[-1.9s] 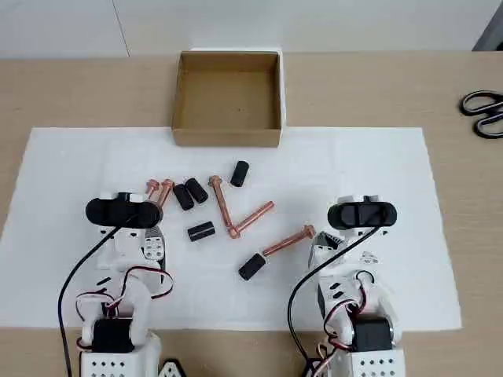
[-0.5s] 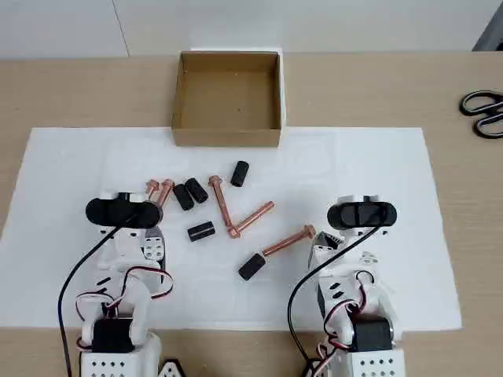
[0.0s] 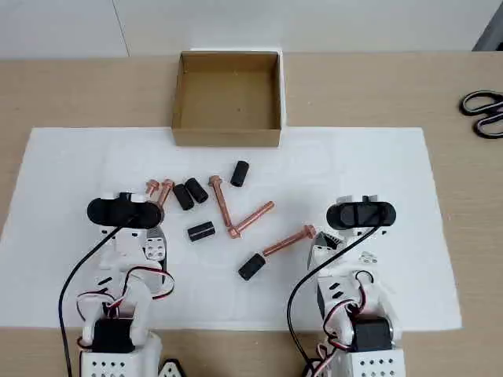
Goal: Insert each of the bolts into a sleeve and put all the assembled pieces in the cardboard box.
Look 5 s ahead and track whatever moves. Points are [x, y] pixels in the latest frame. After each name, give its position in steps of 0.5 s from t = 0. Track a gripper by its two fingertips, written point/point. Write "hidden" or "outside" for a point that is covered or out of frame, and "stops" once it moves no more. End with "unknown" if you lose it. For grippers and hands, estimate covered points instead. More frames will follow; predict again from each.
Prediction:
black sleeve: [240, 174] [240, 174] [240, 174] [240, 174] hidden hidden hidden hidden [246, 166] [268, 181] [295, 200]
left gripper: [142, 214]/[149, 214] [122, 210]/[128, 210] [123, 187]/[129, 187] [119, 196]/[126, 195] [118, 200]/[124, 199] [118, 200]/[124, 199] [118, 200]/[124, 199] [118, 201]/[125, 199] [119, 203]/[126, 201] [128, 199]/[134, 198] [139, 192]/[145, 192]
right gripper: [326, 227]/[332, 225] [311, 222]/[318, 219] [316, 214]/[331, 209] [263, 187]/[284, 186] [234, 172]/[259, 178] [227, 169]/[252, 179] [230, 169]/[249, 177] [235, 168]/[248, 174] [238, 163]/[252, 170] [258, 181]/[274, 182] [283, 204]/[301, 199]

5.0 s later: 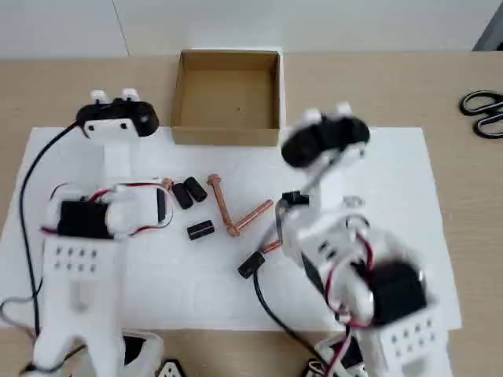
black sleeve: [295, 200] [304, 206] [306, 208] [305, 207] [305, 207] [305, 207] [305, 207] [306, 191] [277, 188] [271, 185] [270, 183]
copper bolt: hidden [143, 203] [143, 203] [143, 203] [145, 201] [143, 202] [141, 198] hidden [182, 132] [203, 138] [236, 152]
left gripper: [139, 192]/[145, 192] [127, 180]/[138, 182] [126, 188]/[142, 192] [130, 191]/[153, 196] [136, 190]/[157, 196] [136, 194]/[156, 200] [137, 195]/[146, 198] [153, 182]/[164, 185] [168, 135]/[187, 138] [185, 132]/[210, 129] [218, 147]/[246, 146]
right gripper: [283, 204]/[301, 199] [296, 208]/[312, 203] [299, 208]/[314, 203] [297, 207]/[313, 202] [297, 207]/[313, 202] [297, 207]/[313, 202] [297, 207]/[313, 202] [296, 189]/[313, 182] [267, 187]/[285, 177] [261, 185]/[279, 174] [260, 183]/[278, 171]

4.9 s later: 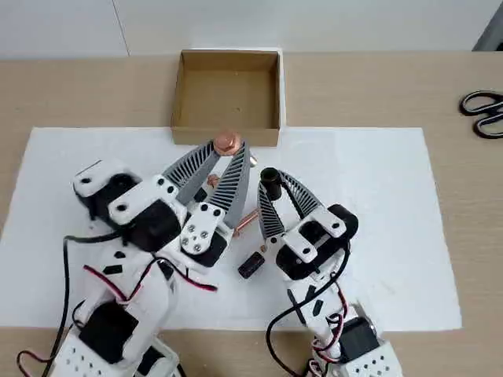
black sleeve: [271, 183] [266, 181] [259, 188] [258, 189] [258, 192] [292, 194] [296, 156] [266, 79] hidden hidden hidden
copper bolt: [235, 150] [240, 158] [248, 167] [245, 171] [255, 190] [291, 193] [296, 155] [266, 77] hidden hidden hidden
left gripper: [216, 146]/[244, 145] [223, 151]/[250, 150] [233, 156]/[256, 157] [227, 162]/[256, 170] [212, 157]/[266, 177] [123, 141]/[131, 141] [105, 157]/[111, 157] [105, 158]/[112, 158] stops
right gripper: [262, 183]/[279, 171] [255, 182]/[272, 170] [249, 189]/[264, 175] [248, 189]/[263, 176] [249, 191]/[266, 177] [281, 191]/[299, 182] [286, 156]/[304, 149] [258, 81]/[274, 75] [249, 77]/[266, 72] [244, 75]/[261, 71] [252, 82]/[273, 81]

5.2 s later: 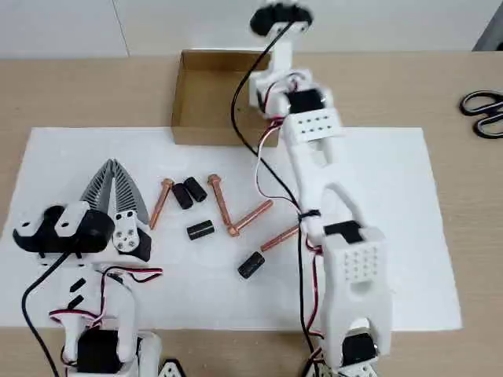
left gripper: [109, 159]/[116, 159] [124, 188]/[131, 188] [19, 225]/[25, 221] outside outside outside outside outside outside outside outside
right gripper: [255, 85]/[277, 85] [238, 129]/[259, 119] [200, 192]/[214, 175] [193, 223]/[203, 203] [189, 246]/[196, 224] [196, 240]/[200, 219] [196, 239]/[200, 220] [195, 236]/[199, 220] [191, 230]/[195, 215] [193, 230]/[194, 216] [192, 225]/[193, 211]

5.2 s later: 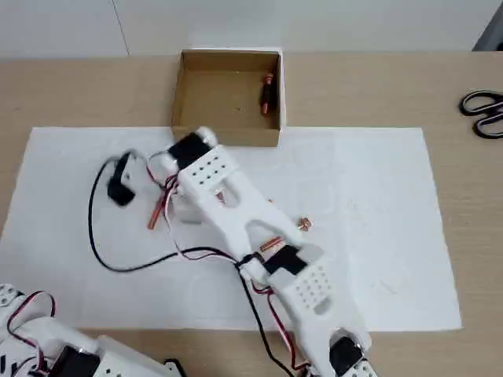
left gripper: outside [63, 218]/[70, 216] [120, 208]/[127, 208] [177, 197]/[185, 200] [233, 201]/[243, 209] [277, 220]/[291, 236] [279, 218]/[295, 235] [284, 224]/[295, 237] [289, 227]/[296, 237] [289, 210]/[296, 219] [269, 147]/[280, 154]
right gripper: [192, 221]/[193, 207] [213, 177]/[222, 166] [277, 194]/[289, 186] [342, 210]/[356, 206] [385, 225]/[400, 223] [393, 235]/[409, 234] [394, 235]/[409, 234] [393, 235]/[409, 234] [392, 235]/[408, 234] [388, 233]/[404, 232] [359, 217]/[375, 214]

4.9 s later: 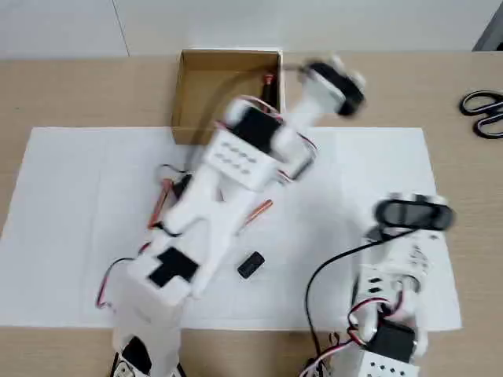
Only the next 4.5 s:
black sleeve: hidden [315, 177] [297, 174] [286, 174] [283, 180] [283, 184] [287, 173] hidden hidden [286, 179]
copper bolt: hidden [243, 93] [150, 109] [131, 110] [224, 86] [275, 118] [267, 132] [284, 142] [280, 153] [285, 172]
left gripper: [277, 163]/[286, 170] [237, 83]/[257, 90] [139, 105]/[163, 106] [117, 105]/[142, 103] [207, 73]/[231, 70] [266, 108]/[289, 106] [255, 117]/[279, 120] [276, 130]/[299, 134] [271, 141]/[294, 145] [258, 148]/[314, 187]
right gripper: [373, 228]/[388, 225] [305, 175]/[324, 168] [286, 172]/[307, 164] [274, 173]/[295, 164] [272, 179]/[292, 170] [272, 182]/[291, 173] [276, 173]/[296, 162] stops

